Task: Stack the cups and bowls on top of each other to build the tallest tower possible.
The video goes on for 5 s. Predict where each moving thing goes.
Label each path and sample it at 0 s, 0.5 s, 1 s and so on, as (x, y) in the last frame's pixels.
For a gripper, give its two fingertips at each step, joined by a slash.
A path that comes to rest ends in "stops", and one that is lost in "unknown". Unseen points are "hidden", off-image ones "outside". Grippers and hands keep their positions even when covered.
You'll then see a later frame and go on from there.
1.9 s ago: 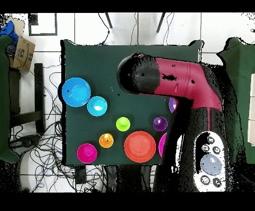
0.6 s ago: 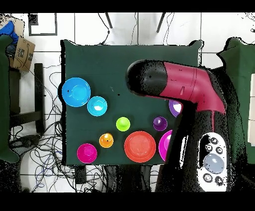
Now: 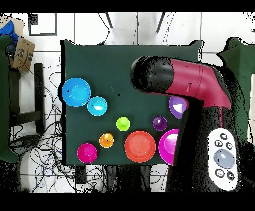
gripper: (152, 64)/(160, 71) (150, 65)/(158, 71) (145, 73)/(153, 79) (141, 76)/(149, 81) (140, 83)/(147, 87) (144, 93)/(150, 98) (146, 94)/(153, 99) (145, 93)/(152, 98) (144, 97)/(152, 101) (144, 100)/(151, 104) (147, 101)/(154, 105)

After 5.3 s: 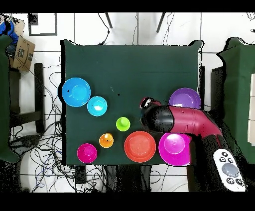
gripper: (151, 101)/(158, 106) (156, 105)/(163, 109) (154, 109)/(161, 113) (150, 111)/(157, 115) (148, 114)/(155, 118) (149, 115)/(156, 119) (151, 115)/(157, 118) (154, 116)/(161, 120) (154, 119)/(161, 123) (153, 121)/(160, 124) (154, 121)/(161, 125)

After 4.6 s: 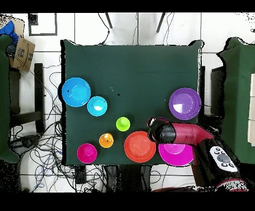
small purple cup: (161, 124) (162, 124) (162, 124) (164, 125) (164, 125) (162, 124) (157, 122) (153, 120) (151, 118) (152, 116) hidden
gripper: (153, 121)/(160, 124) (155, 121)/(161, 125) (154, 121)/(160, 124) (157, 121)/(157, 121) (157, 120)/(157, 120) (156, 120)/(156, 120) (149, 118)/(149, 118) (145, 116)/(145, 116) (145, 113)/(145, 113) (148, 109)/(148, 109) (147, 106)/(147, 106)

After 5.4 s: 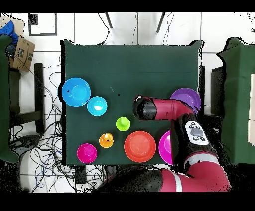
small purple cup: hidden hidden (140, 95) (143, 94) (146, 94) hidden hidden hidden hidden hidden hidden
gripper: (146, 100)/(146, 100) (140, 95)/(140, 95) (135, 91)/(135, 91) (138, 89)/(138, 89) (141, 89)/(141, 89) (139, 90)/(139, 90) (136, 90)/(136, 90) (134, 88)/(140, 92) (135, 88)/(141, 92) (136, 87)/(142, 90) (134, 80)/(141, 84)

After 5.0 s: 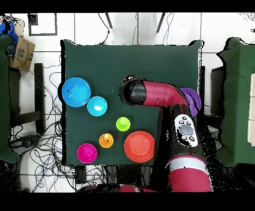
gripper: (134, 80)/(141, 84) (130, 77)/(137, 82) (139, 78)/(146, 83) (155, 84)/(161, 90) (159, 90)/(165, 96) (160, 95)/(165, 101) (162, 103)/(168, 109) (164, 106)/(170, 112) (162, 106)/(168, 112) (159, 108)/(166, 114) (158, 109)/(164, 114)

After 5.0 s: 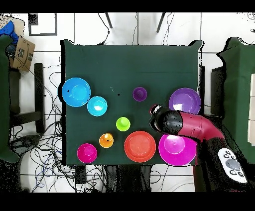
gripper: (158, 109)/(164, 114) (157, 111)/(163, 116) (162, 115)/(168, 120) (167, 118)/(173, 123) (167, 118)/(173, 124) (167, 121)/(174, 126) (166, 124)/(172, 129) (164, 125)/(170, 130) (163, 129)/(169, 134) (162, 133)/(168, 138) (161, 139)/(167, 144)

